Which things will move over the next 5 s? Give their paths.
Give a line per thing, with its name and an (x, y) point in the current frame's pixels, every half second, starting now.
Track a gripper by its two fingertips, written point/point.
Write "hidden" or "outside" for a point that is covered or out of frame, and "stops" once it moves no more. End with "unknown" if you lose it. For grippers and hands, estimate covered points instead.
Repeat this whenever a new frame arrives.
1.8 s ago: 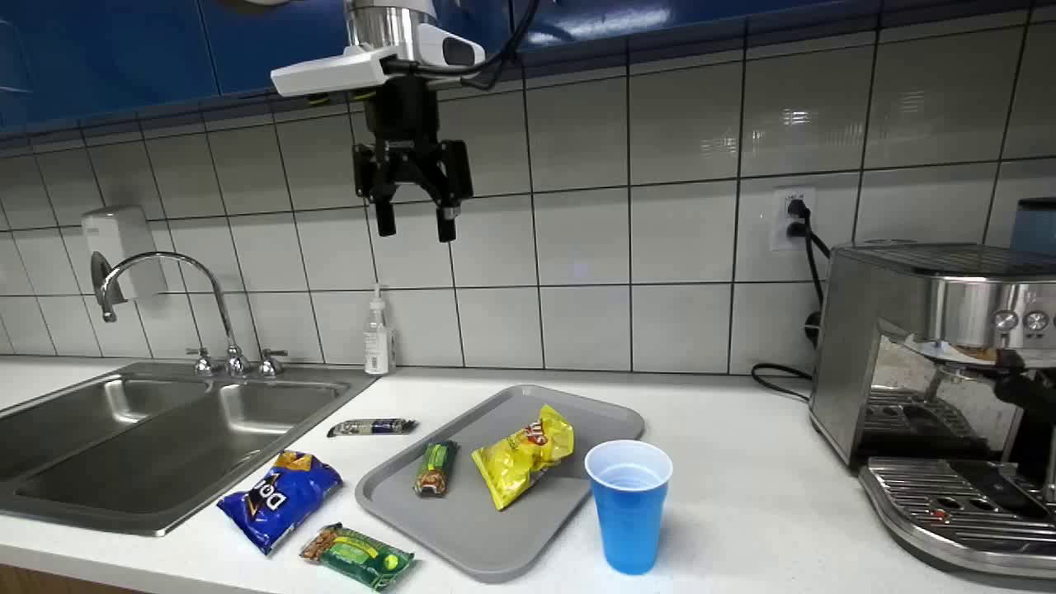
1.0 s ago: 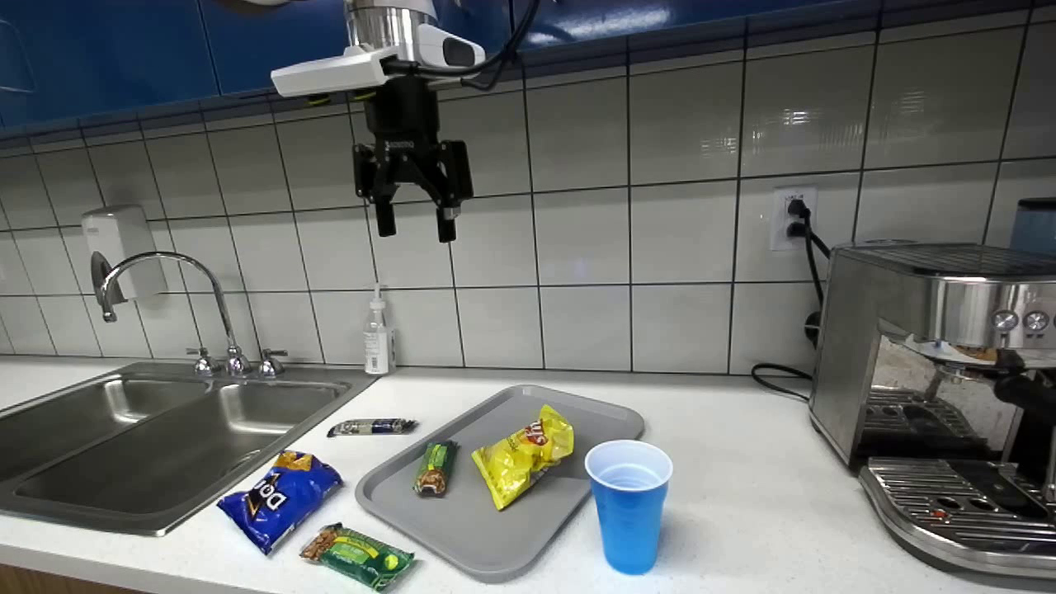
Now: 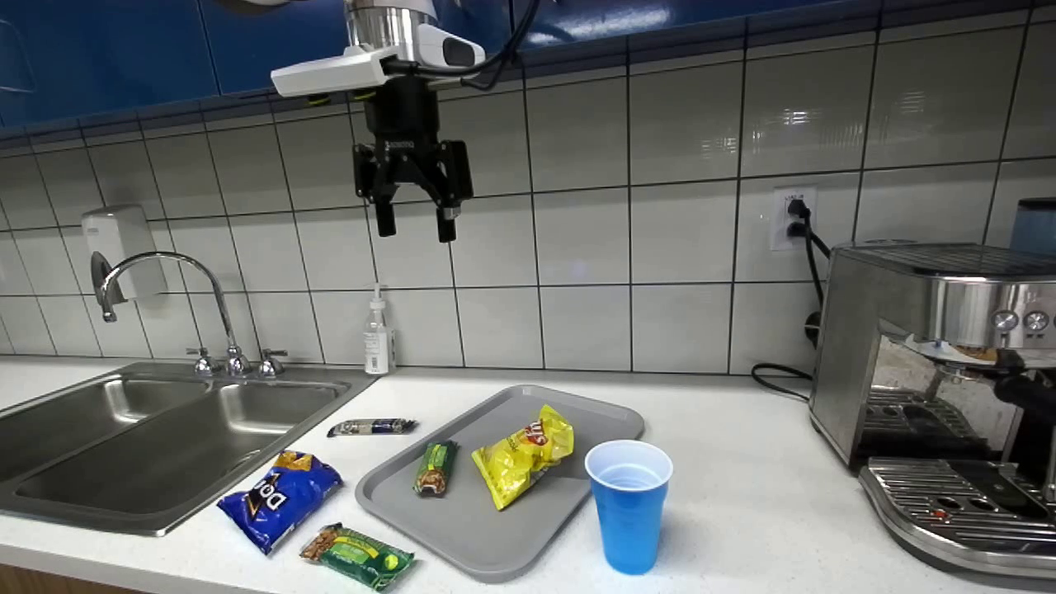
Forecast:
gripper: (450, 241)/(392, 237) (449, 242)/(391, 238) (425, 273)/(365, 269) (424, 315)/(366, 307) (442, 348)/(392, 334) (466, 371)/(420, 356) (497, 377)/(455, 363) (519, 393)/(482, 378) (529, 419)/(493, 403) (538, 440)/(503, 423) (548, 440)/(514, 424)

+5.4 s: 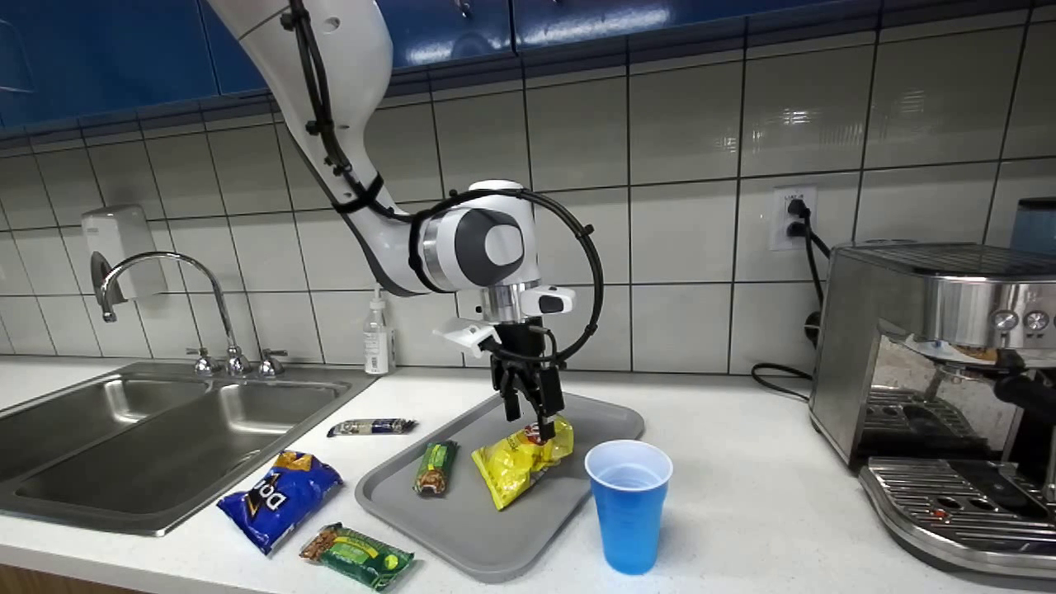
yellow chip bag: (523, 459) (523, 459) (523, 459) (526, 460) (533, 462) (567, 443) (596, 430) (627, 423) (654, 433) (669, 447) (673, 452)
gripper: (549, 438)/(514, 422) (549, 439)/(514, 423) (545, 441)/(519, 429) (537, 440)/(531, 437) (542, 440)/(541, 440) (574, 424)/(574, 424) (602, 401)/(602, 401) (633, 406)/(633, 405) (659, 418)/(658, 418) (671, 430)/(664, 420) (668, 425)/(647, 402)

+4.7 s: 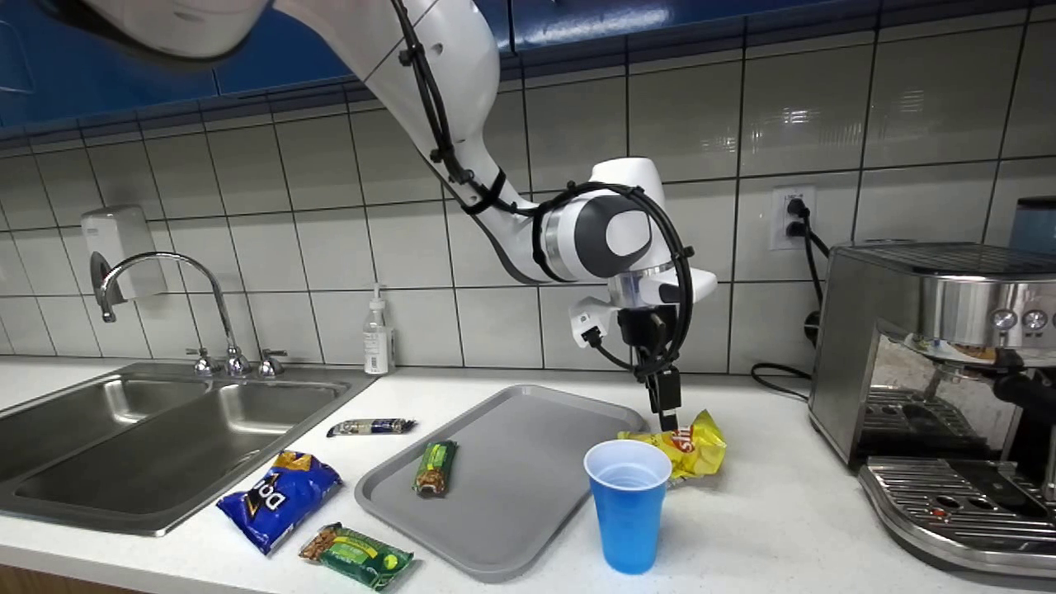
gripper: (672, 430)/(661, 415) (659, 420)/(634, 397) (620, 414)/(587, 394) (577, 412)/(534, 396) (541, 424)/(491, 412) (534, 427)/(483, 417) (534, 428)/(482, 417) (514, 412)/(462, 408) (479, 412)/(425, 416) (471, 432)/(416, 439) (462, 443)/(406, 452)

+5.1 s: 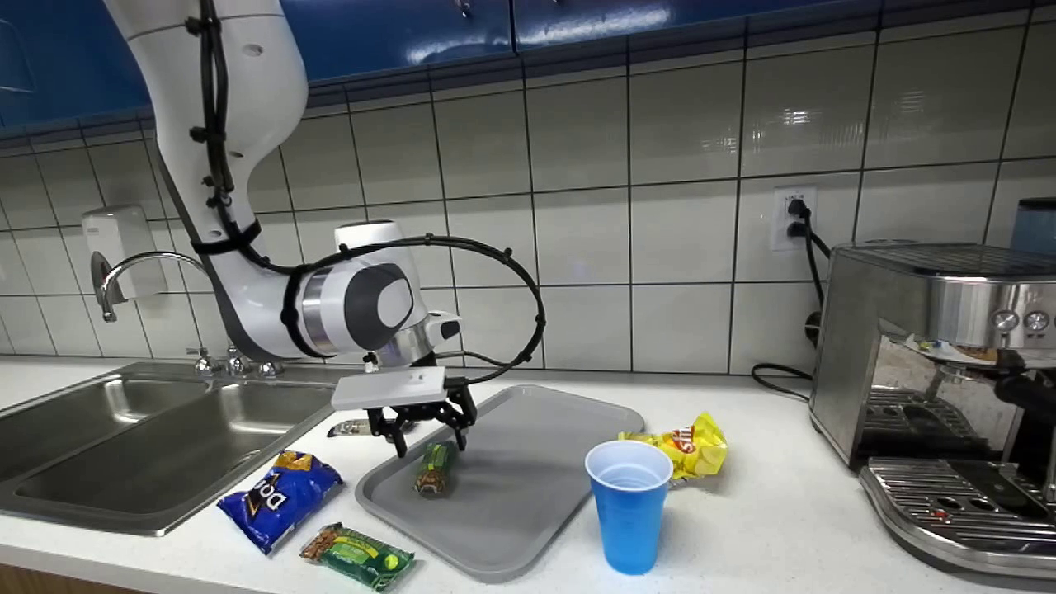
green granola bar: (436, 467) (436, 467) (436, 467) (436, 463) (437, 459) (433, 438) (429, 417) (424, 405) (421, 401) (421, 404) (419, 414)
gripper: (460, 446)/(405, 455) (462, 456)/(406, 465) (460, 461)/(412, 468) (449, 466)/(426, 469) (451, 459)/(429, 463) (451, 437)/(429, 441) (442, 417)/(421, 420) (437, 404)/(417, 406) (432, 396)/(414, 397) (432, 403)/(415, 402) (430, 416)/(412, 415)

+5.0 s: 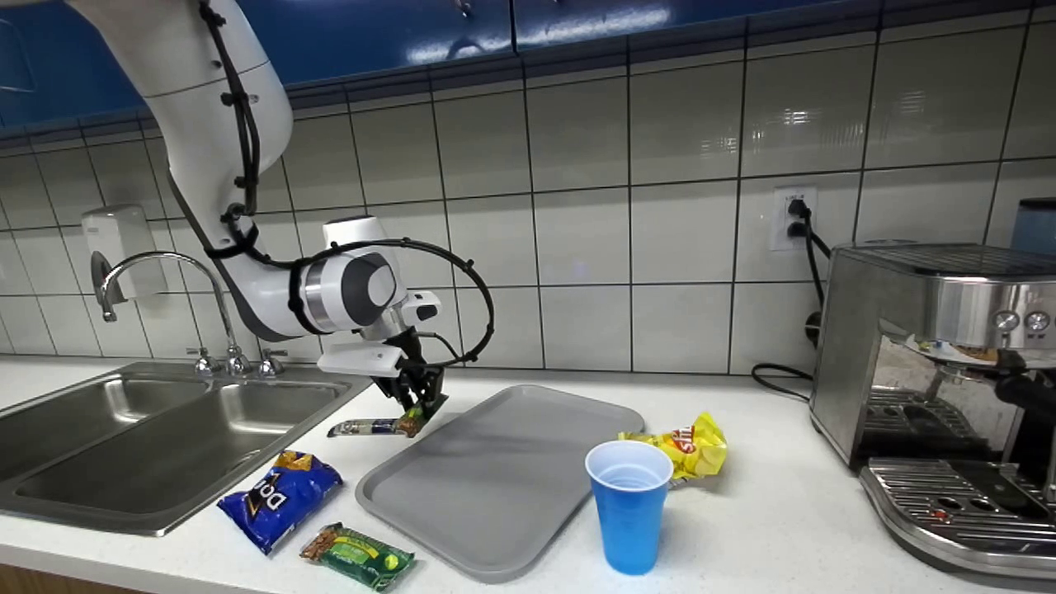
gripper: (430, 416)/(412, 415) (428, 424)/(411, 423) (427, 427)/(411, 425) (428, 427)/(410, 425) (436, 424)/(399, 420) (437, 417)/(396, 414) (435, 414)/(393, 412) (435, 416)/(393, 413) (426, 424)/(387, 419) (398, 427)/(365, 419) (377, 426)/(356, 413)

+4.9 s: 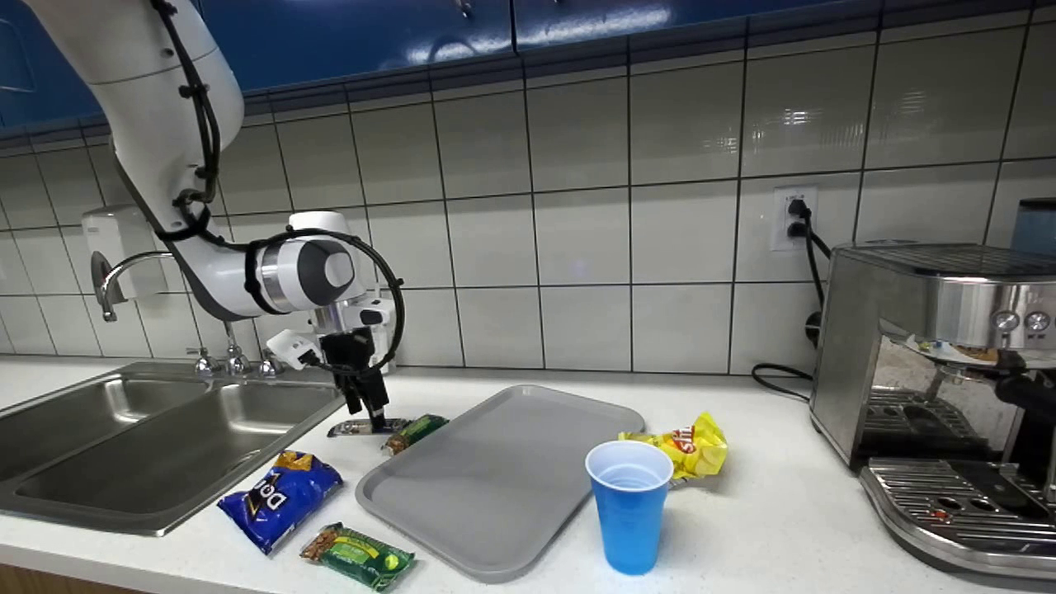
slim dark blue and silver snack bar: (373, 427) (373, 427) (373, 427) (373, 427) (373, 427) (372, 425) (371, 423) (372, 422) (376, 417) (387, 405) (409, 399)
gripper: (381, 427)/(356, 414) (372, 429)/(359, 413) (370, 430)/(365, 412) (370, 430)/(369, 413) (374, 430)/(373, 414) (375, 432)/(375, 416) (377, 429)/(376, 423) (377, 428)/(377, 423) (380, 423)/(380, 419) (391, 411)/(391, 406) (413, 406)/(413, 402)

